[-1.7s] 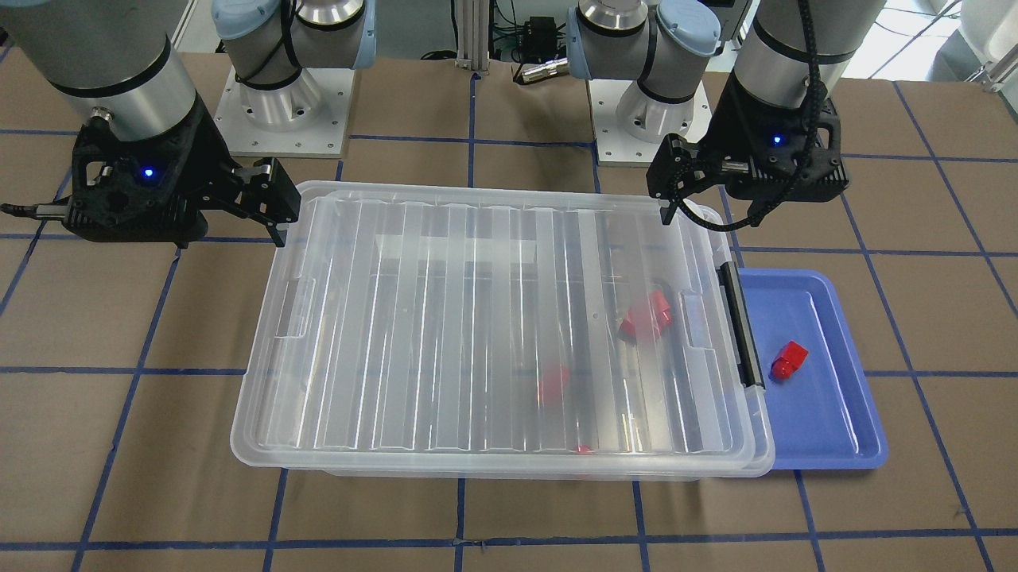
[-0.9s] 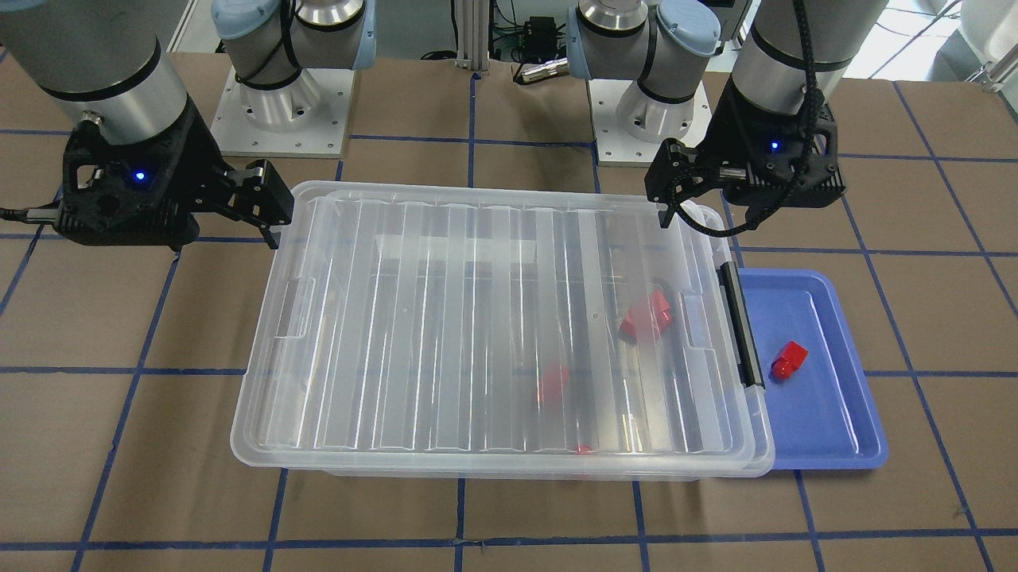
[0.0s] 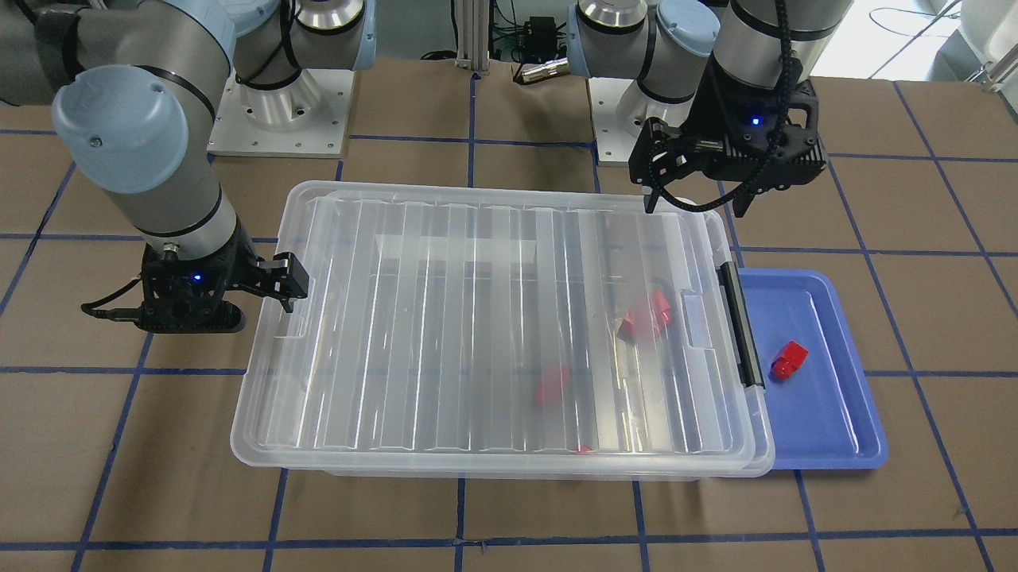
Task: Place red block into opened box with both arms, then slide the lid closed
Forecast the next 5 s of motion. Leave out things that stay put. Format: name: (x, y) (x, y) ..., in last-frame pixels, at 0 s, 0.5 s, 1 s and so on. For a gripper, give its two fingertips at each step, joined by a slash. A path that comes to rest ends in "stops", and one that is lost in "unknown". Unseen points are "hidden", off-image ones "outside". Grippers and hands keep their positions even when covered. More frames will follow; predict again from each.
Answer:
clear plastic lid: (499, 324) (484, 323) (468, 323) (406, 320) (361, 319) (332, 318) stops
robot's left gripper: (731, 213)/(651, 209) (729, 214)/(649, 211) (728, 216)/(648, 212) (727, 221)/(647, 218) (753, 230)/(671, 229) (798, 241)/(720, 245) (854, 287)/(786, 277) (884, 328)/(821, 314) (852, 342)/(796, 332) (819, 355)/(766, 343) (806, 366)/(757, 353)
robot's right gripper: (286, 304)/(211, 304) (285, 311)/(212, 311) (249, 309)/(173, 304) (196, 309)/(117, 298) (144, 305)/(64, 291) (121, 302)/(42, 287) (122, 299)/(40, 284) (211, 269)/(124, 265) (271, 237)/(188, 239) stops

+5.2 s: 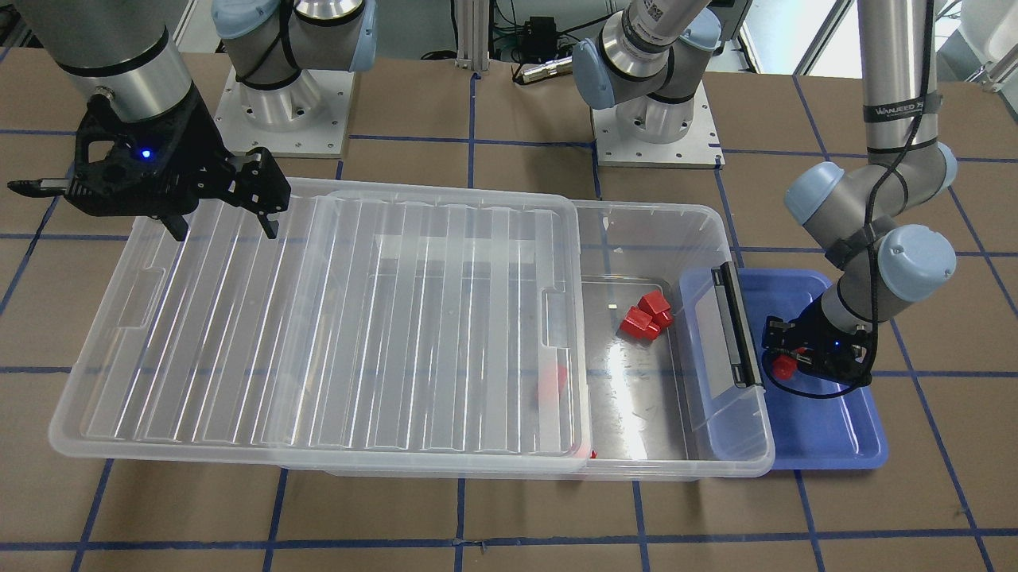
red block: (789, 361) (789, 352) (789, 344) (766, 340) (710, 343) (660, 347) (655, 352) (651, 358) (645, 363) (635, 366) (631, 367)
robot's left gripper: (800, 365)/(765, 355) (823, 373)/(801, 367) (857, 361)/(831, 356) (738, 332)/(713, 333) (683, 332)/(659, 334) (663, 348)/(640, 349) (656, 357)/(633, 358) (653, 363)/(631, 364) (656, 366)/(631, 367) (686, 364)/(627, 366) (706, 337)/(638, 338)
robot's right gripper: (271, 232)/(188, 233) (269, 232)/(186, 234) (268, 232)/(185, 233) (256, 235)/(173, 235) (197, 242)/(114, 238) (72, 240)/outside (55, 242)/outside (87, 262)/(16, 255) (106, 266)/(36, 260) (116, 268)/(46, 263) (132, 272)/(61, 269)

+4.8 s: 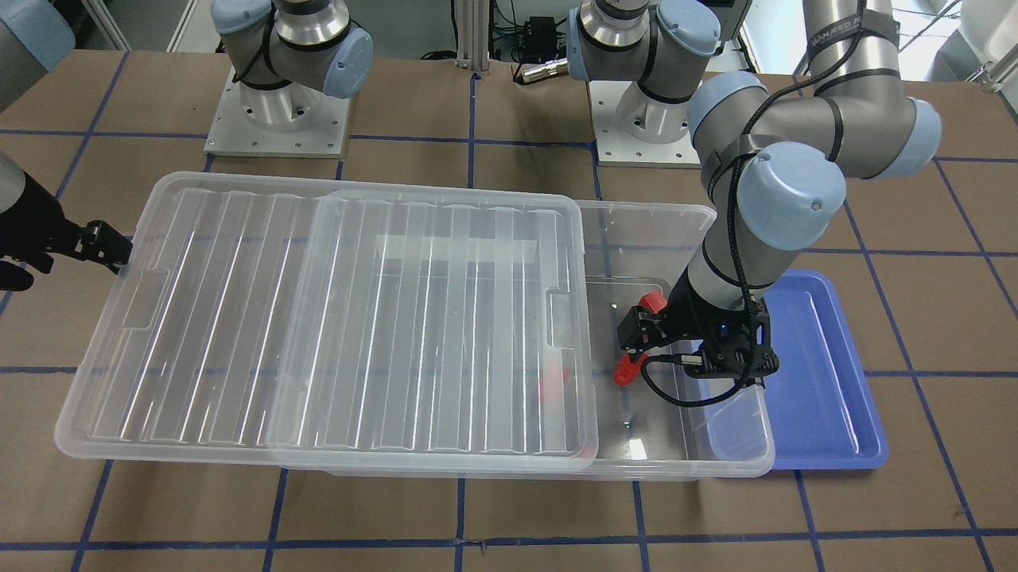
clear plastic lid: (332, 318) (359, 320) (398, 322) (446, 323) (488, 324) (509, 324) stops
robot's left gripper: (697, 357)/(633, 358) (708, 298)/(634, 297) (718, 241)/(637, 238) (739, 217)/(657, 216) (738, 221)/(657, 221) (709, 236)/(633, 231) (717, 232)/(640, 228) (742, 228)/(663, 228) (751, 228)/(671, 230) stops
robot's right gripper: (122, 270)/(51, 265) (141, 277)/(70, 275) (175, 283)/(103, 283) (216, 288)/(144, 287) (251, 290)/(180, 290) (267, 291)/(194, 292) (242, 270)/(157, 272) (284, 227)/(200, 226) (290, 218)/(207, 215) stops

